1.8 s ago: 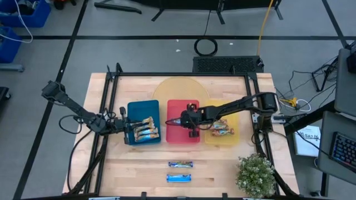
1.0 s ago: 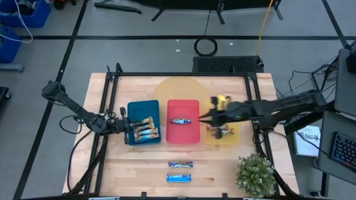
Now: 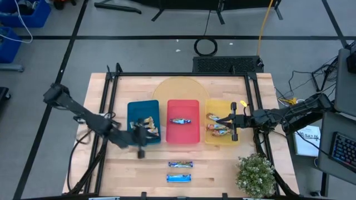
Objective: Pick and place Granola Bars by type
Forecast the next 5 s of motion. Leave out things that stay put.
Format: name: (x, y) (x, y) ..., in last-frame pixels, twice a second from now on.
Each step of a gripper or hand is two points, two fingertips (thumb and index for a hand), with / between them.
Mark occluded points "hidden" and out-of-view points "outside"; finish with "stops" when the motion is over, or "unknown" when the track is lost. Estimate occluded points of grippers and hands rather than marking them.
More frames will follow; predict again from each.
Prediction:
dark blue granola bar: (181, 164) (181, 164) (181, 164) (181, 164) (181, 165) hidden hidden hidden hidden (184, 129) (184, 129)
robot's left gripper: (159, 136)/(159, 137) (178, 161)/(178, 166) (180, 160)/(179, 170) (176, 159)/(176, 169) (176, 166)/(175, 168) (182, 149)/(181, 152) (180, 127)/(179, 128) (177, 128)/(177, 130) (182, 127)/(180, 135) (146, 115)/(146, 118) (143, 127)/(143, 127)

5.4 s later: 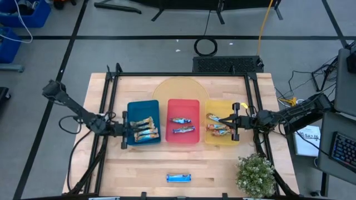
robot's left gripper: (143, 130)/(143, 130) (139, 129)/(139, 129) (139, 126)/(139, 126) (140, 122)/(140, 123) (140, 118)/(140, 119) stops
robot's right gripper: (219, 119)/(219, 119) (218, 120)/(218, 120) (218, 120)/(218, 120) (211, 116)/(211, 116) (185, 148)/(185, 147) (175, 181)/(175, 171) (179, 183)/(179, 173) (182, 181)/(181, 172) (177, 174)/(177, 174) (181, 181)/(180, 174) (182, 180)/(180, 170)

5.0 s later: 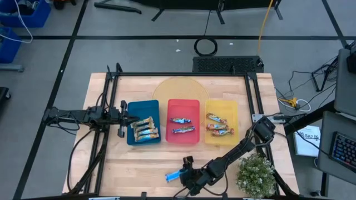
bright blue granola bar: (177, 174) (177, 176) (176, 173) (180, 133) (184, 125) (184, 129) (185, 131) stops
person's hand: outside outside outside (69, 85)/(71, 89) (123, 41)/(122, 46) (161, 28)/(158, 32) (204, 18)/(200, 21) (247, 7)/(242, 11) outside outside outside
robot's right gripper: (182, 180)/(180, 170) (181, 173)/(180, 169) (178, 171)/(177, 170) (179, 122)/(179, 121) (184, 127)/(185, 126) (184, 129)/(185, 124) (194, 122)/(194, 119) (226, 117)/(226, 117) (230, 118)/(230, 118) (225, 120)/(225, 120) (224, 117)/(224, 117)

